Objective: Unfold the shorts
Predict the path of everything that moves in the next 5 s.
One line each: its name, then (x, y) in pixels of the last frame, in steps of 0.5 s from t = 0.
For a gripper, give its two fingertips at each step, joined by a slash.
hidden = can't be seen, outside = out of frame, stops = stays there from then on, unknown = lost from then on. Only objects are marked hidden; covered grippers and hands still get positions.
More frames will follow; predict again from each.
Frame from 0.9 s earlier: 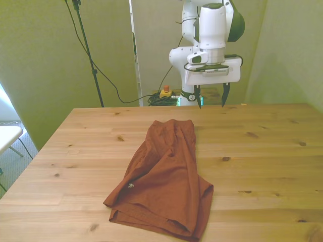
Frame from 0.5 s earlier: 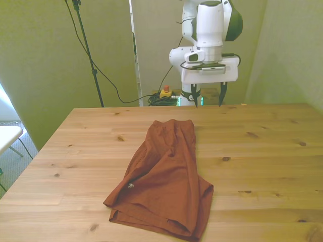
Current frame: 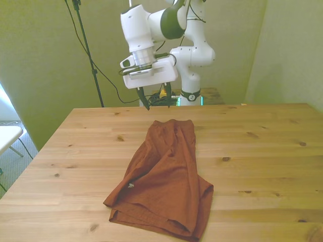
rust-orange shorts: (166, 185) (166, 185) (166, 185) (166, 185) (167, 182) (168, 180) (172, 178) (174, 178) stops
gripper: (151, 107)/(169, 105) (144, 121)/(160, 118) (149, 124)/(165, 119) (156, 126)/(166, 122) (159, 125)/(162, 123) (173, 109)/(173, 109) (197, 108)/(197, 108) (214, 109)/(215, 109) (212, 113)/(219, 107) (226, 127)/(238, 112) (197, 119)/(219, 109)

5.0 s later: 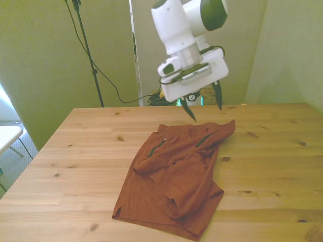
rust-orange shorts: (175, 178) (175, 178) (175, 178) (175, 178) (175, 178) (175, 178) (175, 179) (177, 179) (184, 180) (192, 183) (196, 185)
gripper: (197, 119)/(219, 109) (136, 150)/(159, 152) (131, 158)/(149, 168) (136, 164)/(155, 174) (141, 166)/(151, 171) (143, 168)/(145, 169) (171, 170)/(171, 170) (216, 162)/(216, 162) (244, 171)/(244, 171) (275, 169)/(275, 169) (286, 168)/(292, 166)

